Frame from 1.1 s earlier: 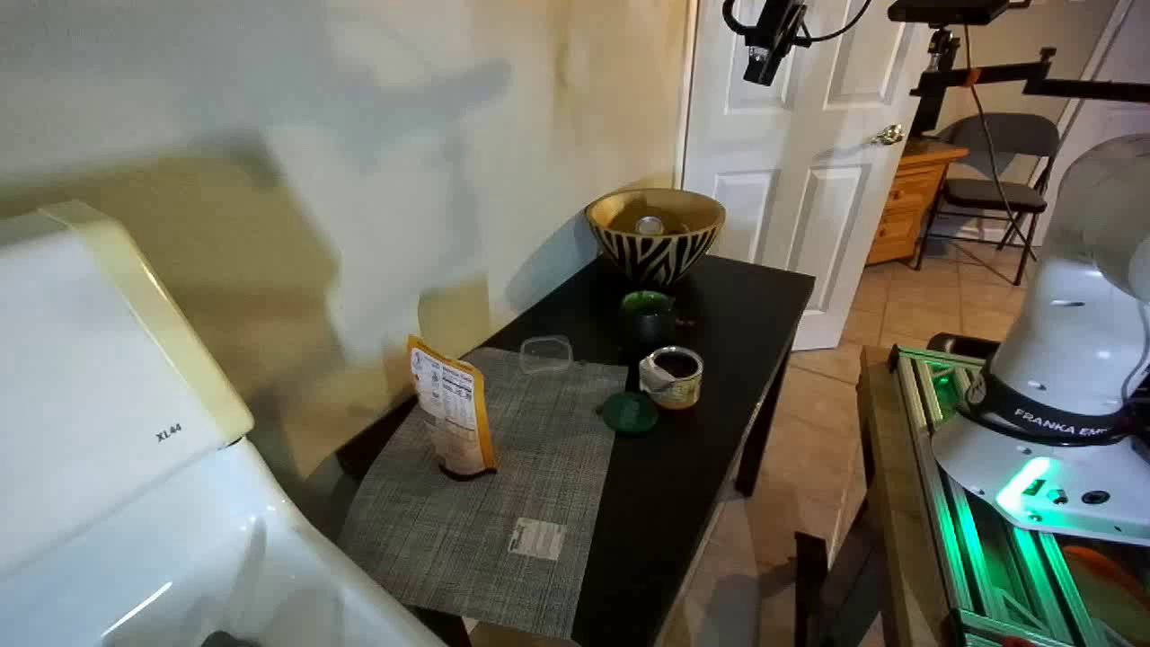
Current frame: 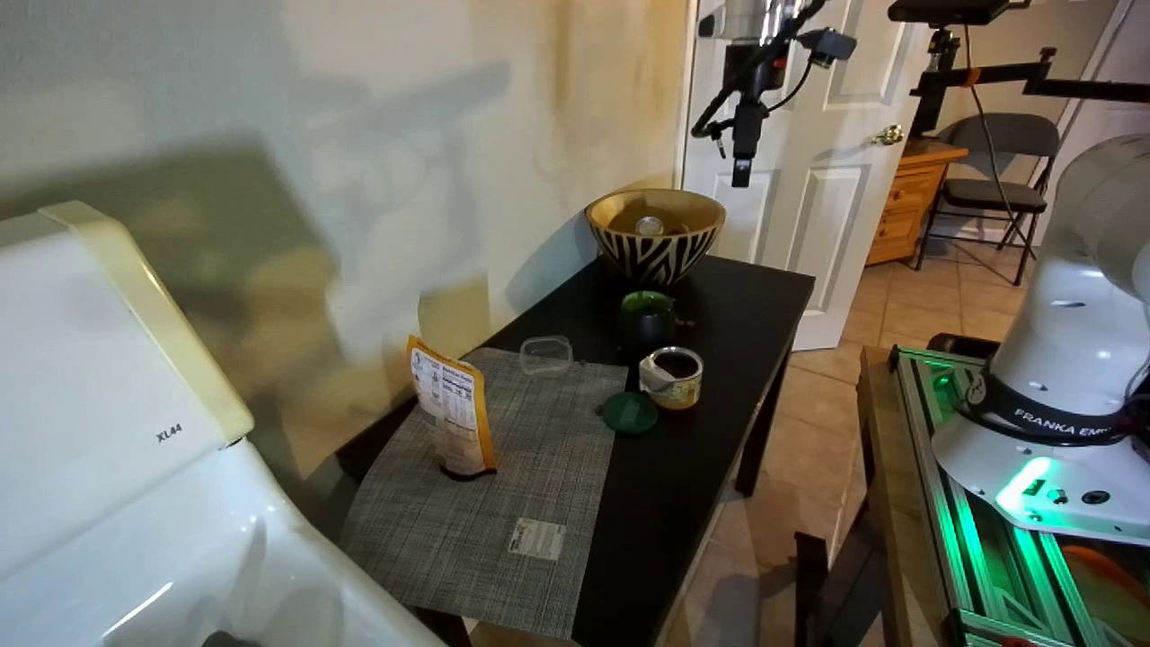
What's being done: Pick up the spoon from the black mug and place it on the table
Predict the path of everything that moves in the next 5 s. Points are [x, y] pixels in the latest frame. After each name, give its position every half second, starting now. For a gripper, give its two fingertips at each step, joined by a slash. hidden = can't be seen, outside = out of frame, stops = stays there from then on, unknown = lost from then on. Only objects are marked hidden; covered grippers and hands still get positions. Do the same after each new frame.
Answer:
dark spoon: [649, 311] [649, 311] [649, 311] [649, 311] [649, 311] [649, 311] [649, 311] [650, 311] [652, 290] [653, 261] [651, 244]
gripper: [742, 170]/[741, 186] [703, 197]/[703, 226] [685, 223]/[687, 256] [660, 259]/[658, 299] [646, 282]/[646, 317] [649, 290]/[650, 318] [654, 292]/[656, 310] [648, 303]/[650, 312] [654, 283]/[654, 286] [661, 251]/[662, 254] [656, 236]/[656, 238]

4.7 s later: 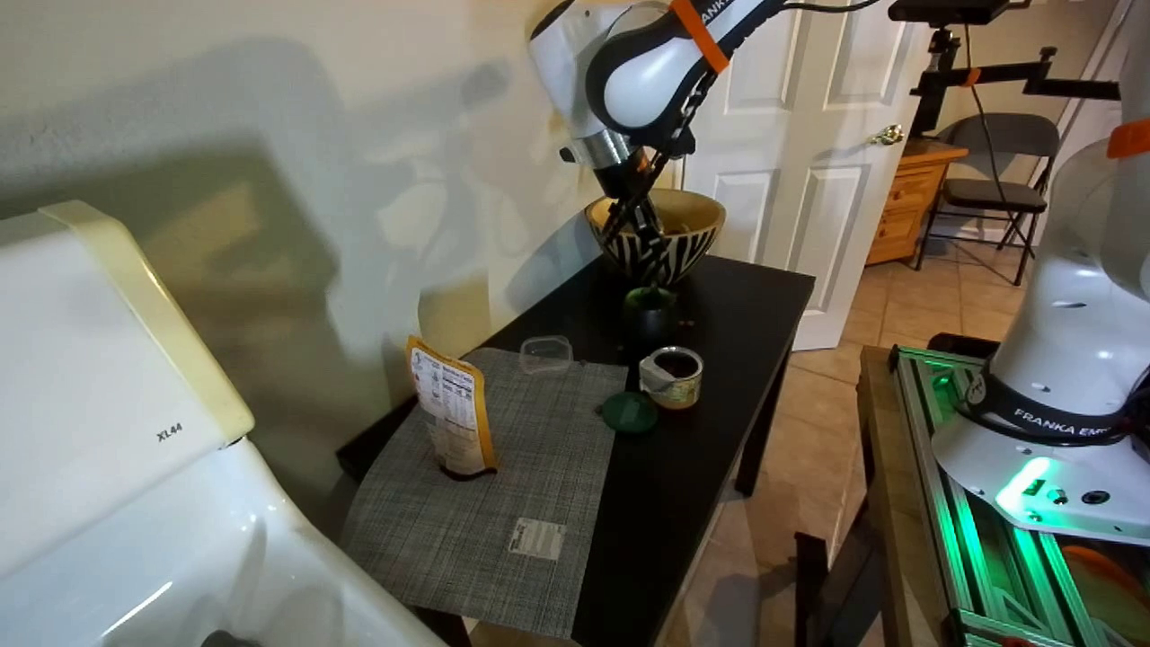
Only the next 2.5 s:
dark spoon: [654, 253] [649, 235] [636, 275] [625, 311] hidden [597, 356]
gripper: [660, 246]/[660, 249] [651, 219]/[652, 221] [612, 232]/[614, 236] [595, 291]/[596, 296] [594, 320]/[595, 325] [587, 316]/[594, 342]

